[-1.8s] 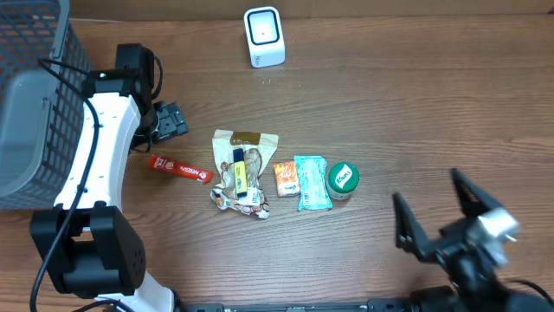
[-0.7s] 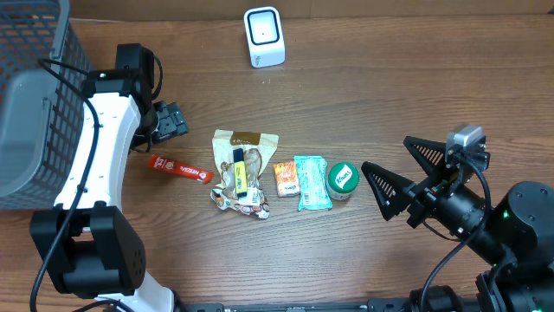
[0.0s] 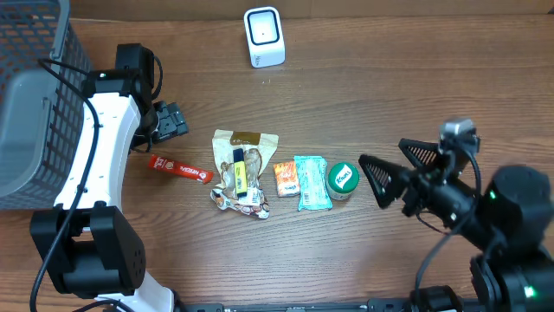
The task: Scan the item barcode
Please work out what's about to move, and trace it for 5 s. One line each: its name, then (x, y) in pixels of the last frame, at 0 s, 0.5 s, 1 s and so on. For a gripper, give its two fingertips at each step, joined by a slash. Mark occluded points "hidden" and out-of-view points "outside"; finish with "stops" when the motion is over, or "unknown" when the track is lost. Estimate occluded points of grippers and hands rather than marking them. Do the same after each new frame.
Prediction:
robot's right gripper: (361, 160)/(398, 142) (343, 146)/(376, 150) (346, 154)/(379, 162) (369, 148)/(412, 160) (363, 146)/(404, 158) (334, 160)/(377, 171) (328, 170)/(369, 180) (328, 176)/(368, 187) (332, 180)/(365, 189) (335, 179)/(361, 187) (335, 178)/(360, 185)

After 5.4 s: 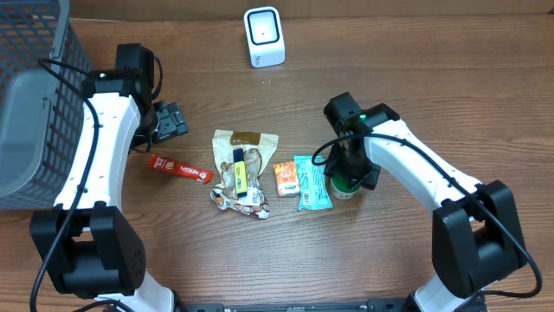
small jar with green lid: (345, 180) (345, 168) (345, 156) stops
robot's right gripper: (335, 177)/(360, 184) (336, 165)/(362, 170) (330, 152)/(365, 154) (332, 154)/(366, 155) (336, 155)/(362, 156) (336, 155)/(362, 155) (333, 156)/(374, 154) (329, 144)/(371, 144) (329, 151)/(370, 151) stops

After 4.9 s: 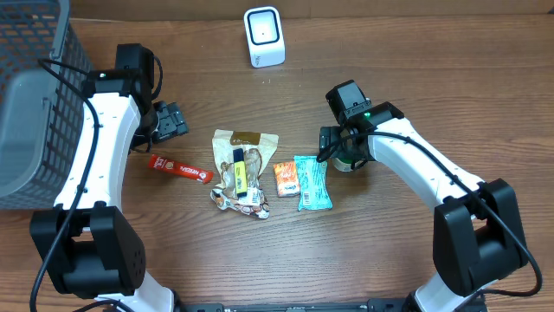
small jar with green lid: (347, 153) (347, 153) (347, 153) (347, 153) (347, 153) (347, 153) (347, 153) (347, 136) (333, 88) (296, 14) hidden
robot's right gripper: (329, 150)/(369, 151) (329, 155)/(369, 157) (329, 151)/(366, 155) (334, 153)/(362, 157) (335, 154)/(361, 156) (331, 153)/(364, 153) (331, 154)/(363, 155) (335, 157)/(361, 157) (322, 64)/(354, 63) (286, 13)/(314, 12) outside

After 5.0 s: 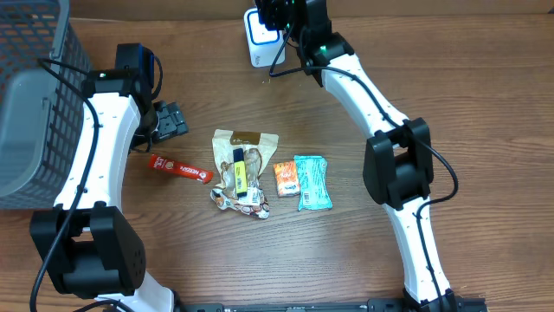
small jar with green lid: hidden (272, 7) hidden hidden (407, 98) (410, 133) (410, 144) stops
robot's right gripper: outside outside (256, 0)/(278, 0) outside (386, 69)/(412, 78) (402, 135)/(426, 143) (400, 122)/(441, 135) (322, 122)/(344, 124) (234, 164)/(250, 158) (237, 173)/(250, 170) (240, 173)/(240, 172)

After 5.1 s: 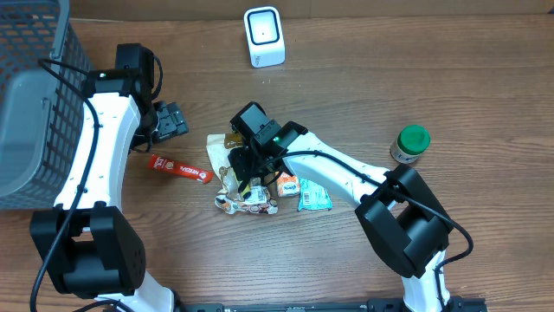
yellow highlighter with dark cap: (241, 176) (240, 185) (244, 183) (246, 164) (253, 98) (260, 33) hidden hidden hidden hidden (352, 84)
robot's right gripper: (239, 173)/(240, 173) (236, 183)/(242, 181) (238, 184)/(240, 183) (238, 174)/(240, 173) (264, 72)/(266, 70) (262, 42)/(263, 40) (250, 31)/(252, 28) (249, 8)/(251, 6) (262, 13)/(263, 12) outside (356, 94)/(359, 94)

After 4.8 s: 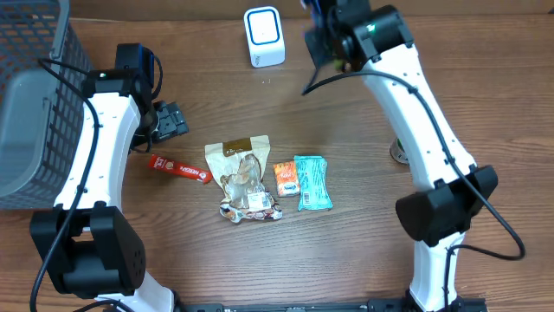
small jar with green lid: (410, 144) (410, 144) (416, 146) (422, 146) stops
yellow highlighter with dark cap: (338, 54) (372, 130) (386, 153) (390, 153) stops
robot's right gripper: (327, 47)/(330, 45) (370, 132)/(373, 132) (375, 154)/(397, 152) (333, 136)/(372, 133) (329, 126)/(367, 123) (329, 126)/(366, 123) (329, 126)/(366, 124) (328, 125)/(366, 123) (303, 108)/(336, 109) (304, 120)/(327, 127) (301, 153)/(321, 154)

